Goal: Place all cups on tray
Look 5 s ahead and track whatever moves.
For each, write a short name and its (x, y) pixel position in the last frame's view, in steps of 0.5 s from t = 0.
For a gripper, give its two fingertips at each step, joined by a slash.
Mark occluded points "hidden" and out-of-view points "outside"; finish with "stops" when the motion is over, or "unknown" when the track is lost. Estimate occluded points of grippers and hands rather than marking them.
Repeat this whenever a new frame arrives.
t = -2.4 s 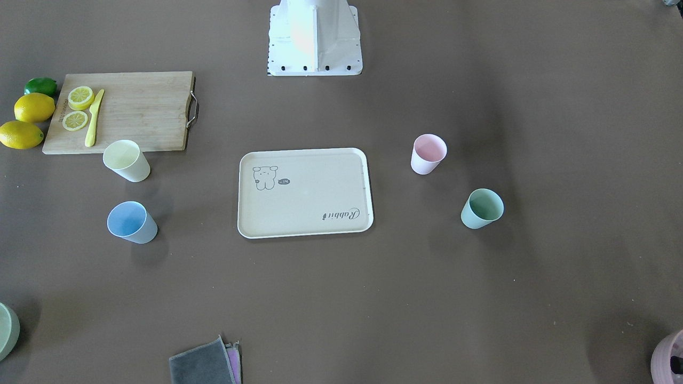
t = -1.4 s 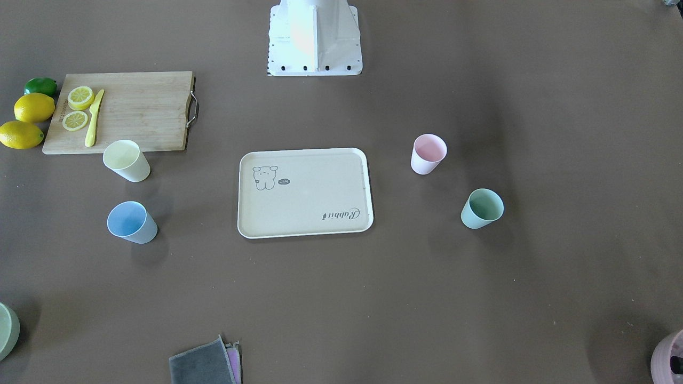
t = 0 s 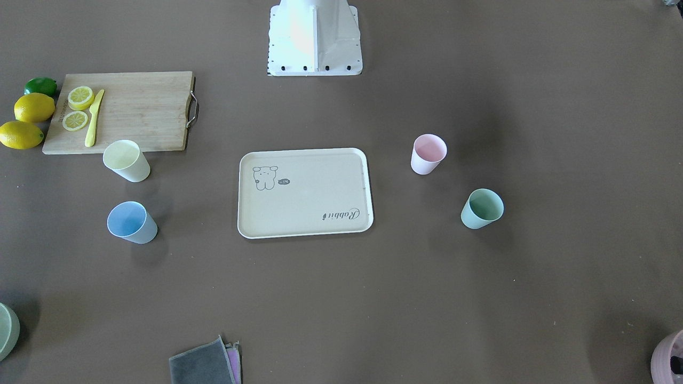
cream cup: (127, 161) (127, 161) (127, 161) (127, 161) (127, 161) (131, 161) (135, 161) (158, 160) (189, 157) (218, 158) (248, 160)
robot's left gripper: outside outside/(647, 150) (593, 144)/(557, 146) (535, 143)/(501, 146) (525, 144)/(491, 147) (524, 148)/(489, 151) (500, 155)/(466, 157) (476, 151)/(442, 153) (460, 149)/(430, 150) (439, 153)/(435, 153) (435, 156)/(434, 156)
robot's right gripper: outside outside (35, 169)/outside (85, 162)/(41, 163) (125, 154)/(85, 157) (130, 159)/(107, 160) (125, 164)/(124, 164) (133, 166)/(132, 166) (169, 164)/(167, 164) (212, 157)/(210, 157) (237, 162)/(236, 162)

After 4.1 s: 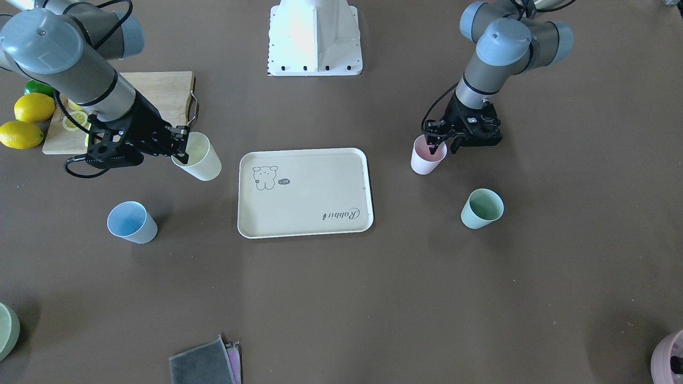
cream cup: (197, 157) (227, 159) (256, 161) (262, 166) stops
pink cup: (428, 154) (423, 154) (418, 155) (396, 152) (374, 151) (355, 155) (340, 158) stops
robot's left gripper: (453, 151)/(431, 152) (437, 153)/(436, 153) (431, 157)/(430, 157) (404, 154)/(403, 154) (377, 150)/(376, 150) (360, 152)/(359, 153) (353, 158)/(351, 158) (353, 158)/(345, 158) (378, 158)/(341, 159) (416, 167)/(376, 168) (441, 177)/(400, 176)
robot's right gripper: (183, 161)/(182, 161) (220, 156)/(218, 156) (245, 166)/(243, 166) (253, 170)/(251, 171) (263, 172)/(241, 173) (249, 179)/(209, 179) (190, 203)/(145, 203) (142, 216)/(94, 217) (102, 235)/(52, 237) (119, 228)/(75, 230) (129, 223)/(89, 225)

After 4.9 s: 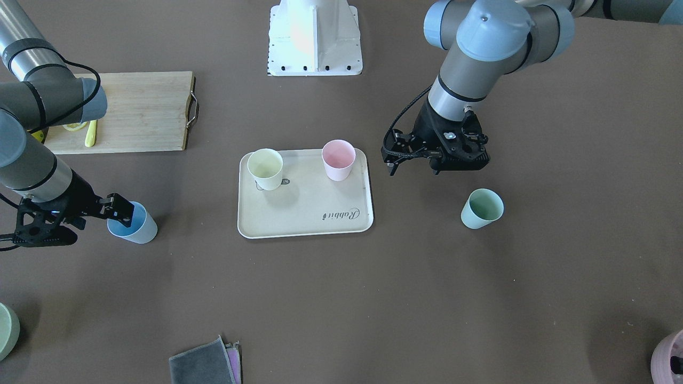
blue cup: (131, 222) (131, 223) (131, 223) (133, 224) (142, 222) (151, 220) (169, 217) (193, 212) (217, 212) (241, 213) (266, 214)
green cup: (482, 208) (482, 208) (482, 208) (482, 208) (482, 208) (482, 208) (477, 207) (468, 206) (431, 201) (390, 195) (349, 189)
robot's left gripper: (434, 173)/(393, 173) (481, 197)/(438, 195) (537, 218)/(492, 213) (544, 233)/(503, 228) (539, 228)/(500, 223) (526, 219)/(488, 214) (509, 215)/(477, 210) (482, 209)/(480, 209) (447, 213)/(445, 213) (389, 198)/(387, 198) (363, 190)/(362, 190)
robot's right gripper: (128, 223)/(86, 225) (123, 224)/(111, 225) (117, 225)/(115, 225) (118, 226)/(116, 226) (124, 226)/(122, 226) (138, 223)/(137, 223) (150, 221)/(148, 221) (178, 215)/(177, 215) (207, 210)/(205, 210) (236, 204)/(235, 204) (252, 216)/(251, 216)

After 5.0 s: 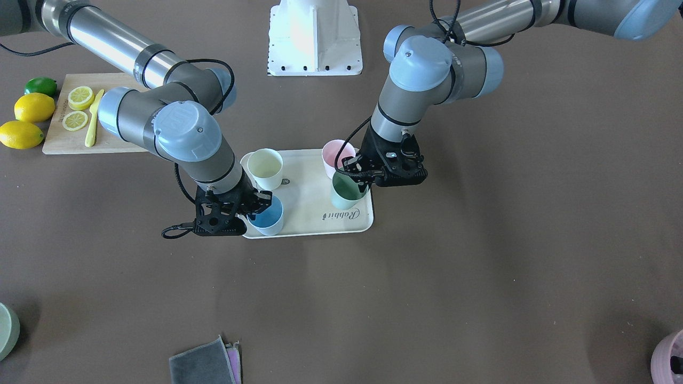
robot's left gripper: (363, 190)/(362, 190) (351, 186)/(349, 186) (353, 191)/(352, 192) (369, 201)/(356, 202) (425, 196)/(383, 196) (534, 198)/(491, 196) (625, 193)/(584, 195) outside/(673, 174) outside outside outside
robot's right gripper: (252, 216)/(251, 216) (256, 216)/(252, 217) (266, 214)/(234, 215) (259, 216)/(217, 217) (210, 212)/(165, 212) (120, 211)/(71, 213) (60, 216)/(9, 213) outside outside outside outside

